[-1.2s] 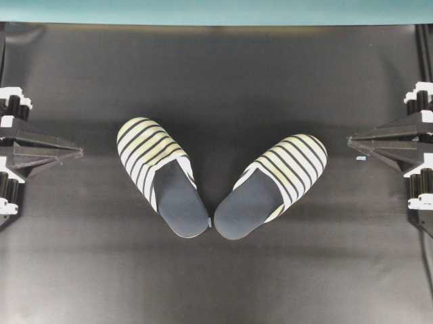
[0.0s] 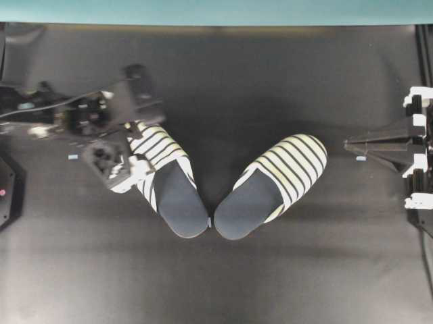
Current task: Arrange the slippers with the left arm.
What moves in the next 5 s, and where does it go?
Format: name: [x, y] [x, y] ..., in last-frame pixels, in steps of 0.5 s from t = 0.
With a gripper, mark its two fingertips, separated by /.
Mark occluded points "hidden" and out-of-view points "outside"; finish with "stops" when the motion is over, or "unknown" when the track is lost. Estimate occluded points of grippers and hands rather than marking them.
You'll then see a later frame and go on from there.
striped slipper: [162, 176] [162, 176] [162, 174] [161, 171] [169, 170] [182, 171] [182, 173] [184, 176] stops
striped slipper: [272, 186] [272, 186] [272, 186] [272, 186] [272, 186] [272, 186] [272, 186] [272, 186] [272, 186] [272, 186] [264, 181]
robot's left gripper: [139, 126]/[154, 166] [163, 129]/[180, 165] [155, 132]/[174, 165] [158, 143]/[160, 147] [171, 124]/[172, 129] [191, 136]/[192, 140] [188, 141]/[189, 152] [190, 145]/[185, 185] [259, 139]/[242, 183] [298, 154]/[272, 188] [295, 171]/[289, 179]
robot's right gripper: [350, 148]/[349, 142] [354, 149]/[354, 143] [358, 150]/[357, 144] stops

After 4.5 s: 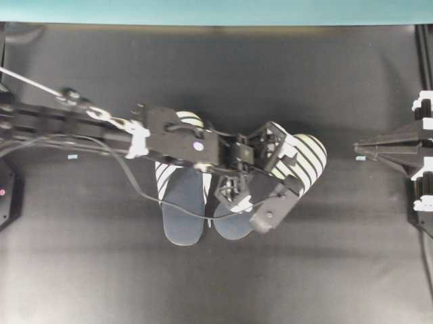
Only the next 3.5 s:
striped slipper: [272, 186] [263, 181] [255, 177] [248, 168] [241, 158] [243, 165] [253, 166] [256, 165]
robot's left gripper: [298, 155]/[273, 188] [295, 172]/[289, 179] [289, 151]/[287, 156] [264, 125]/[264, 130] [253, 125]/[253, 129] [254, 132]/[254, 137] [255, 118]/[252, 160] [252, 132]/[246, 173]

